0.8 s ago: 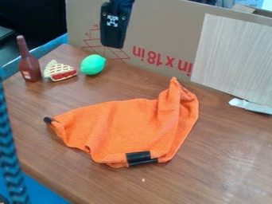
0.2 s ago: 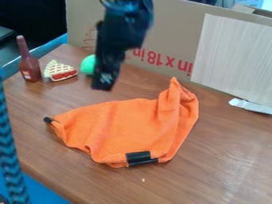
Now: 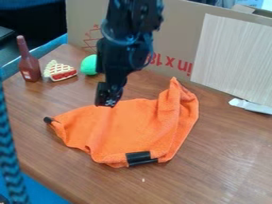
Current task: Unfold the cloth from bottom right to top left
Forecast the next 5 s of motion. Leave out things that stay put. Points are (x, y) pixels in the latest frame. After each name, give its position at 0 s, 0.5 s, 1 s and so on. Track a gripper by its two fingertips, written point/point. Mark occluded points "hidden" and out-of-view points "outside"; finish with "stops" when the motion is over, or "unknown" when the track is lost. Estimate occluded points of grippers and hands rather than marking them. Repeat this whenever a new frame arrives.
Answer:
orange cloth with black tabs: (130, 126) (130, 126) (130, 126) (130, 126) (130, 126) (130, 125) (128, 129) (124, 132) (125, 123) (126, 111) (125, 101)
black robot gripper: (104, 106)/(102, 94) (115, 139)/(115, 122) (124, 163)/(126, 141) (132, 173)/(134, 150) (138, 164)/(139, 153) (133, 159)/(134, 154) (130, 165)/(131, 161) (124, 151)/(125, 147) (124, 109)/(124, 106) (124, 68)/(123, 65) (117, 49)/(117, 46)

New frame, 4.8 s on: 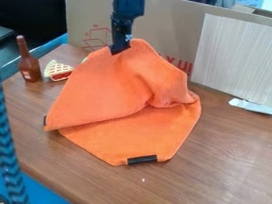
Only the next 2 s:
orange cloth with black tabs: (125, 102) (123, 100) (122, 98) (118, 101) (119, 106)
black robot gripper: (119, 52)/(119, 49) (114, 45)/(113, 42) (109, 37)/(108, 34) (103, 44)/(101, 40) (106, 55)/(105, 49)

